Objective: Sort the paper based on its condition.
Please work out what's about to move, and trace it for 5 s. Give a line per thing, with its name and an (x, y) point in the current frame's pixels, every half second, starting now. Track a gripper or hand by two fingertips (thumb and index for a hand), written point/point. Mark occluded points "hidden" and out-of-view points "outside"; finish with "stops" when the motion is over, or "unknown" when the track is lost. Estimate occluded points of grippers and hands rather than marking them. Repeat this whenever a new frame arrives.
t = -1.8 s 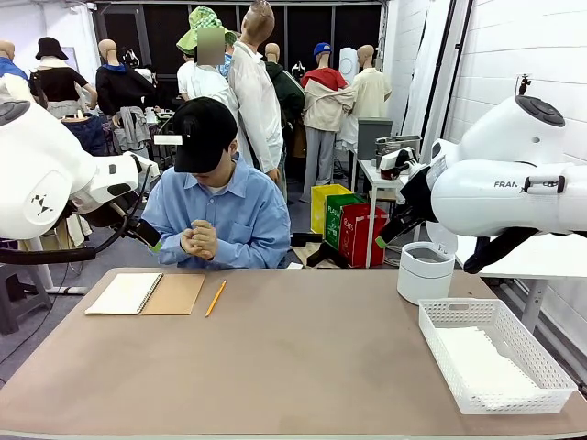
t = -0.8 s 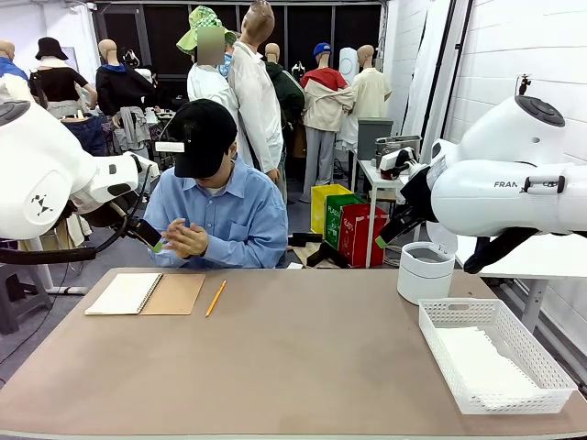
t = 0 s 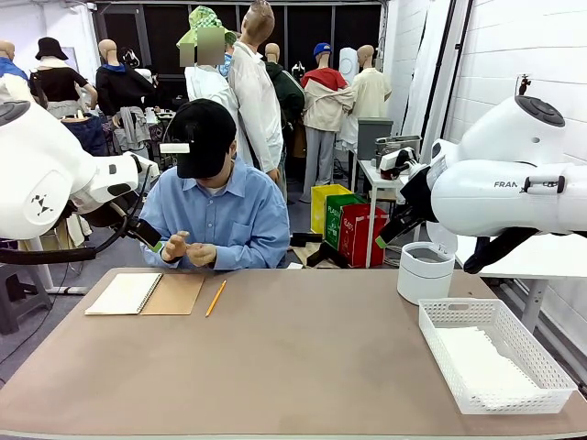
crumpled white paper ball: hidden hidden hidden hidden (285, 315) (285, 334) stops
orange pencil: (216, 298) (216, 298) (216, 298) (216, 298) (216, 298) (216, 298) (216, 298) (216, 298) (207, 285) (187, 253) (139, 256)
hand on the left: (187, 233)/(184, 247) (186, 227)/(195, 240) (182, 239)/(188, 251) (180, 227)/(198, 253) (173, 235)/(194, 255) (167, 241)/(183, 255) (165, 236)/(177, 247) (172, 234)/(179, 244) (178, 238)/(184, 246) (180, 251)/(193, 253) (140, 256)/(147, 250)
hand on the right: (194, 245)/(187, 251) (194, 226)/(181, 248) (181, 237)/(170, 243) (199, 233)/(197, 242) (246, 283)/(265, 294) (259, 256)/(271, 269) (244, 254)/(254, 265) (227, 273)/(238, 278) (210, 273)/(218, 276) (194, 242)/(194, 250) (189, 247)/(189, 258)
robot's right gripper: (407, 228)/(380, 242) (407, 228)/(380, 242) (407, 228)/(380, 242) (407, 228)/(380, 242) (407, 228)/(380, 242) (407, 228)/(380, 242) (401, 230)/(374, 246) (367, 251)/(342, 269) (353, 271)/(329, 290) (353, 268)/(329, 287) (344, 284)/(315, 297)

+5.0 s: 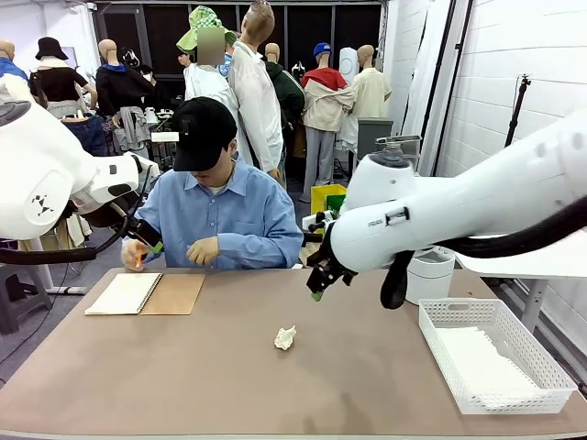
crumpled white paper ball: (285, 338) (285, 338) (285, 338) (285, 338) (285, 338) (285, 338) (285, 338) (285, 338) (286, 338) (290, 331) (296, 316)
orange pencil: (139, 256) (105, 258) (103, 280) (110, 280) stops
hand on the left: (140, 256)/(147, 250) (112, 272)/(119, 276) (120, 293)/(125, 296) (124, 297)/(127, 300) stops
hand on the right: (189, 247)/(189, 258) (150, 276)/(141, 291) (150, 282)/(140, 297) (149, 282)/(141, 299) (145, 289)/(137, 306) stops
robot's right gripper: (344, 284)/(315, 297) (309, 295)/(277, 303) (304, 303)/(273, 311) (307, 306)/(276, 313) (305, 321)/(274, 328) (303, 327)/(271, 333) (303, 328)/(271, 335) (304, 331)/(273, 339) (302, 333)/(276, 340) (296, 332)/(275, 338) (288, 333)/(278, 335)

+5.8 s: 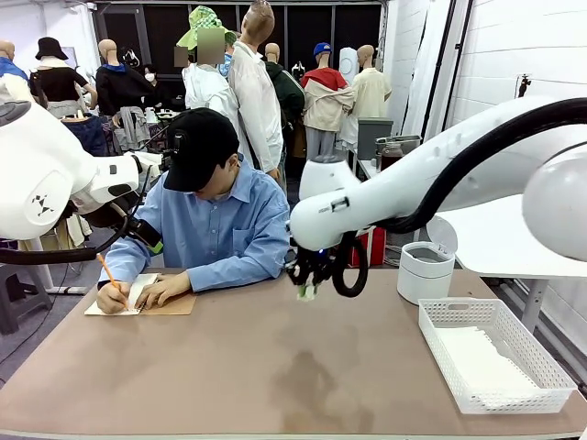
crumpled white paper ball: (307, 291) (339, 269) (348, 265) (366, 258) (395, 246) (424, 233) (430, 241) (434, 249) (434, 252) stops
orange pencil: (113, 280) (113, 280) (107, 282) (105, 283) (106, 284) (107, 284) (105, 283) (106, 283) (106, 283) (103, 283) (100, 284)
hand on the left: (123, 299)/(127, 302) (122, 298)/(127, 302) (116, 298)/(122, 302) (113, 299)/(119, 302) (116, 299)/(121, 302) (118, 299)/(122, 302) (116, 299)/(121, 301) (116, 299)/(120, 301) (115, 299)/(120, 301) stops
robot's right gripper: (313, 291)/(303, 293) (353, 267)/(342, 267) (355, 266)/(344, 266) (368, 255)/(357, 255) (416, 226)/(406, 224) (420, 233)/(411, 231) (428, 237)/(419, 235) (434, 244)/(425, 241) (433, 248)/(424, 246) stops

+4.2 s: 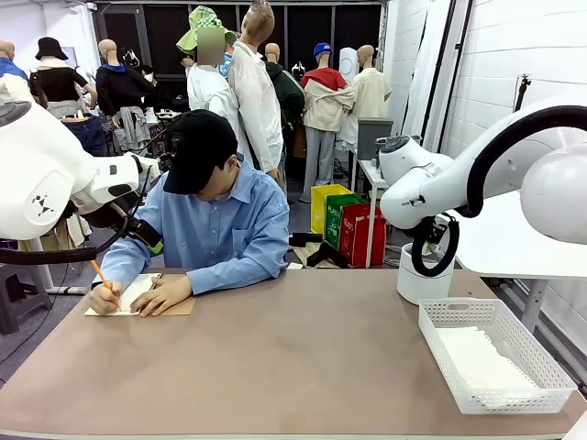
orange pencil: (105, 283) (101, 283) (99, 284) (100, 284) (100, 283) (99, 283) (99, 283) (99, 283) (97, 284) (96, 284) (90, 283)
hand on the left: (115, 299)/(119, 301) (112, 300)/(116, 302) (110, 300)/(116, 302) (111, 300)/(116, 302) (108, 299)/(114, 301) (108, 299)/(114, 301) (108, 299)/(113, 301) (107, 299)/(112, 301) (105, 299)/(111, 301) (105, 300)/(110, 302) (98, 299)/(104, 299)
robot's right gripper: (432, 249)/(424, 246) (435, 251)/(426, 249) (436, 251)/(419, 246) (438, 250)/(410, 242) (434, 247)/(406, 238) (435, 247)/(407, 239) (423, 242)/(394, 235) (382, 238)/(351, 232) (360, 255)/(325, 255) (368, 233)/(331, 238) (371, 210)/(338, 213)

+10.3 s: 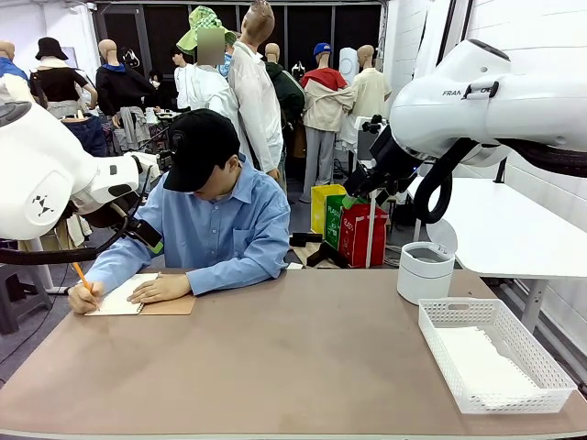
orange pencil: (84, 282) (85, 282) (84, 281) (72, 276) (80, 279) stops

